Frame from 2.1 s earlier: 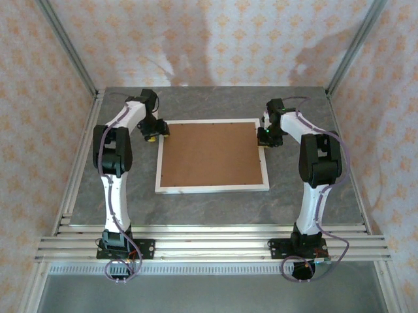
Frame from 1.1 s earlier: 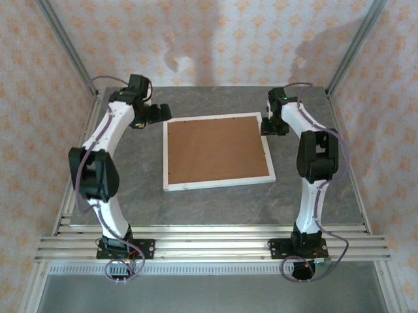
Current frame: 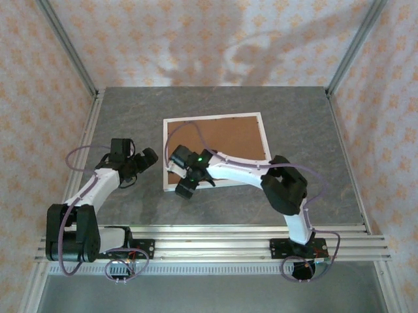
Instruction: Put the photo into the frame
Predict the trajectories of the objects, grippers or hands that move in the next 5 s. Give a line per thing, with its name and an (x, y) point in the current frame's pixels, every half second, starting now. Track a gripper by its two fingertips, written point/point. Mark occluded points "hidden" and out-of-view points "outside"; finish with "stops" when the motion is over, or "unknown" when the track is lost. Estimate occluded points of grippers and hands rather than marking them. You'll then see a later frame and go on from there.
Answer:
white picture frame with photo: (216, 150) (216, 150) (214, 148) (215, 147) (215, 147) (215, 142) (214, 144) (217, 148) (221, 146) (226, 141) (227, 140)
robot's left gripper: (136, 170)/(153, 157) (138, 172)/(152, 157) (146, 173)/(158, 158) (151, 176)/(161, 160) (151, 172)/(161, 156) (153, 175)/(163, 158) (153, 174)/(163, 157) (157, 168)/(163, 155) (159, 162)/(162, 156) (164, 155)/(166, 151) (165, 154)/(166, 150)
robot's right gripper: (184, 191)/(195, 170) (186, 194)/(191, 173) (184, 179)/(184, 179) (184, 181)/(186, 177) (195, 186)/(201, 167) (195, 173)/(195, 172) (187, 171)/(187, 171) (187, 174)/(187, 174) (189, 170)/(190, 168) (188, 175)/(195, 159) (202, 166)/(206, 155)

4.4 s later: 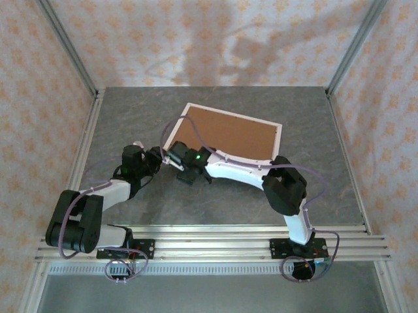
white picture frame with photo: (225, 142) (227, 140) (229, 139) (236, 134) (244, 130) (244, 129) (234, 133) (224, 138) (217, 144) (218, 145) (231, 138)
robot's left gripper: (164, 155)/(166, 150) (165, 155)/(166, 150) (162, 151)/(168, 135) (140, 139)/(149, 124) (150, 150)/(157, 133) (164, 155)/(173, 139) (172, 153)/(182, 139) (180, 167)/(195, 157) (175, 177)/(193, 169) (183, 180)/(202, 173) (216, 178)/(235, 174)
robot's right gripper: (186, 175)/(194, 159) (201, 169)/(205, 155) (205, 158)/(206, 153) (213, 125)/(217, 119) (221, 99)/(227, 96) (235, 86)/(241, 88) (244, 96)/(248, 99) (247, 107)/(251, 110) (248, 127)/(251, 129) (260, 124)/(271, 129) (268, 151)/(280, 158)

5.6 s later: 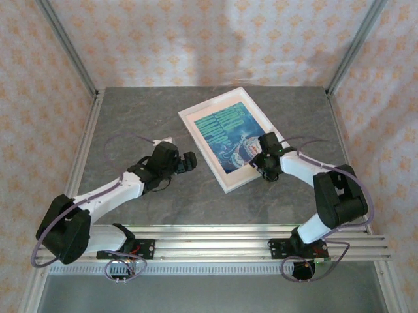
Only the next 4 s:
white picture frame with photo: (234, 136) (228, 134) (219, 143) (214, 143) stops
robot's left gripper: (171, 163)/(192, 158) (155, 161)/(176, 154) (148, 147)/(170, 141) (155, 146)/(173, 142) (158, 149)/(173, 145) (153, 143)/(170, 138) (118, 150)/(140, 141) (115, 154)/(137, 147) (122, 147)/(145, 144)
robot's right gripper: (255, 165)/(265, 174) (261, 165)/(262, 166) (265, 160)/(267, 160) (262, 144)/(264, 144) (260, 139)/(263, 138) (267, 129)/(279, 130) (286, 150)/(298, 153) (287, 146)/(309, 154) (288, 144)/(309, 151)

